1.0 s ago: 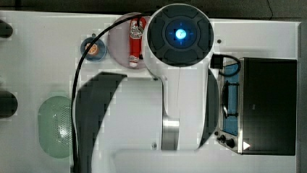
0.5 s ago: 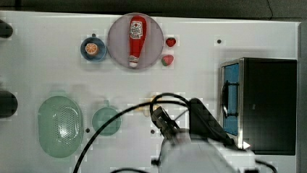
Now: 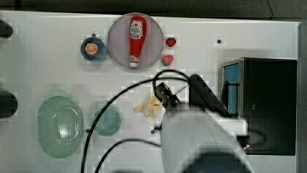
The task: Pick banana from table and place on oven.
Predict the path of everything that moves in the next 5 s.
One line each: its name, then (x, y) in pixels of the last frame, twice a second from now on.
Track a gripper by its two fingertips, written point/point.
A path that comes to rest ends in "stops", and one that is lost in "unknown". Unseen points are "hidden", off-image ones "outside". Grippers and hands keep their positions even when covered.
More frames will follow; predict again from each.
peeled yellow toy banana: (150, 106) (150, 106) (150, 106) (149, 107) (147, 110) stops
gripper: (188, 120)/(166, 92) (173, 111)/(158, 93) (169, 109)/(155, 93) (169, 110)/(157, 95) (165, 107)/(158, 99) (165, 111)/(160, 104) (172, 105)/(165, 96) (186, 97)/(176, 84) (229, 100)/(222, 91) (284, 122)/(274, 113) (304, 132)/(284, 114)

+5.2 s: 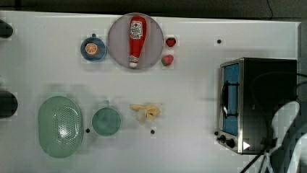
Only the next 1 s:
gripper: (306, 127)/(283, 110) (269, 115)/(244, 98) (212, 117)/(185, 91)

